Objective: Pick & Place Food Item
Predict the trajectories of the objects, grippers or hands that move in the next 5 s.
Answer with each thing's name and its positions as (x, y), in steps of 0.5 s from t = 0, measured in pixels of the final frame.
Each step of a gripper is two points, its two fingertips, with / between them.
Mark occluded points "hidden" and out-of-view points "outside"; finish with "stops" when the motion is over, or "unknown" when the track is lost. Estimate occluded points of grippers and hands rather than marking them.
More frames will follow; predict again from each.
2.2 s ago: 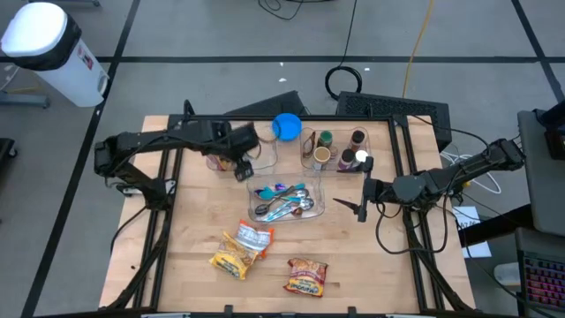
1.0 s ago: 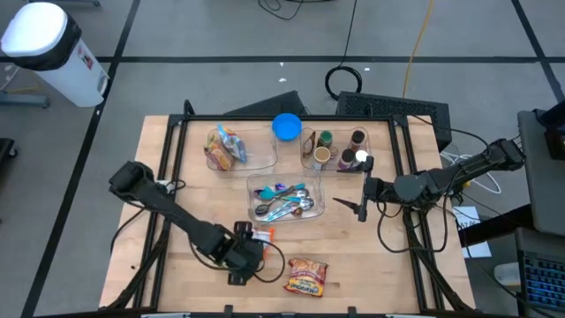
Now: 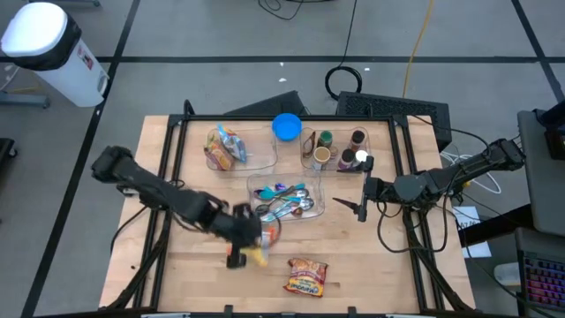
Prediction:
yellow snack bag: (252, 252) (256, 167) (246, 160) (237, 154) stops
orange and white snack bag: (251, 240) (251, 240) (251, 240) (251, 240) (251, 240) (251, 240) (251, 240) (251, 240) (251, 241) (252, 224) (254, 195)
robot's left gripper: (258, 242)/(258, 242) (252, 156)/(252, 157) (240, 138)/(240, 138) (233, 147)/(234, 147) (222, 149)/(225, 150) (222, 140)/(234, 146) (255, 171)/(262, 183) (266, 228)/(265, 245) (264, 235)/(263, 251) (262, 237)/(262, 249) (263, 247)/(263, 247)

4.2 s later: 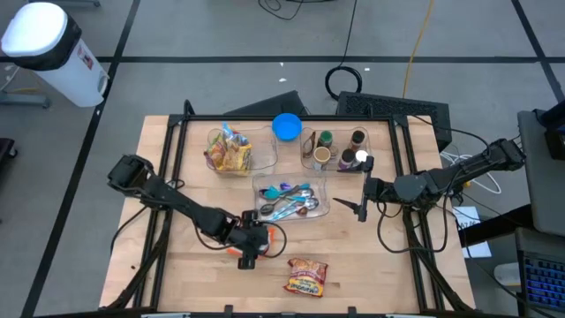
orange and white snack bag: (251, 241) (252, 212) (254, 183) (256, 155) (259, 129) (261, 125) (262, 128) stops
robot's left gripper: (263, 236)/(263, 251) (262, 241)/(262, 247) (264, 235)/(264, 236) (255, 148)/(255, 148) (258, 118)/(258, 118) (264, 123)/(264, 123) (261, 123)/(269, 127) (262, 120)/(274, 129) (287, 186)/(288, 204) (299, 237)/(297, 254) (301, 255)/(296, 270)

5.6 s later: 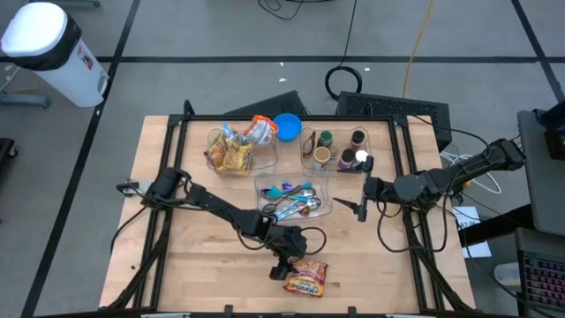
red ramen packet: (306, 277) (305, 278) (305, 239) (288, 206) (271, 172) (261, 153) stops
robot's left gripper: (302, 259)/(297, 273) (299, 265)/(298, 269) (301, 236)/(301, 237) (268, 163)/(268, 163) (253, 140)/(253, 140) (259, 151)/(259, 152) (264, 144)/(268, 155) (253, 146)/(260, 164) (244, 162)/(244, 184) (224, 153)/(227, 174) (209, 152)/(217, 167)

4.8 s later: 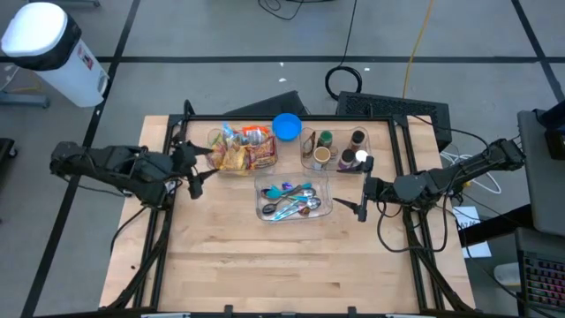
robot's left gripper: (215, 150)/(221, 167) (207, 154)/(214, 168) (208, 162)/(211, 177) (209, 164)/(211, 179) (217, 170)/(219, 185) (219, 179)/(218, 195) stops
robot's right gripper: (333, 197)/(337, 172) (333, 197)/(337, 172) (333, 197)/(337, 172) (333, 197)/(337, 172) (333, 197)/(337, 172) (333, 197)/(337, 172) (333, 197)/(337, 171) (333, 197)/(337, 171) (335, 216)/(331, 190) (346, 196)/(344, 171) (357, 185)/(358, 161)

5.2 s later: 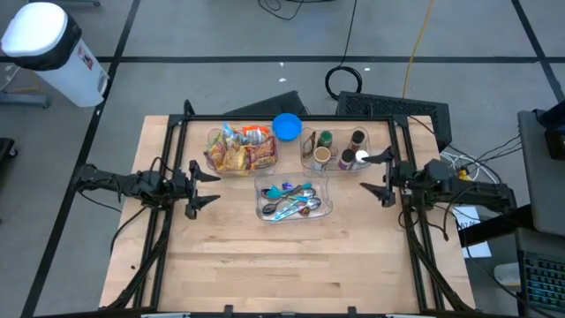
robot's right gripper: (361, 182)/(362, 159) (360, 183)/(361, 160) (354, 188)/(355, 166) (351, 193)/(352, 171) stops

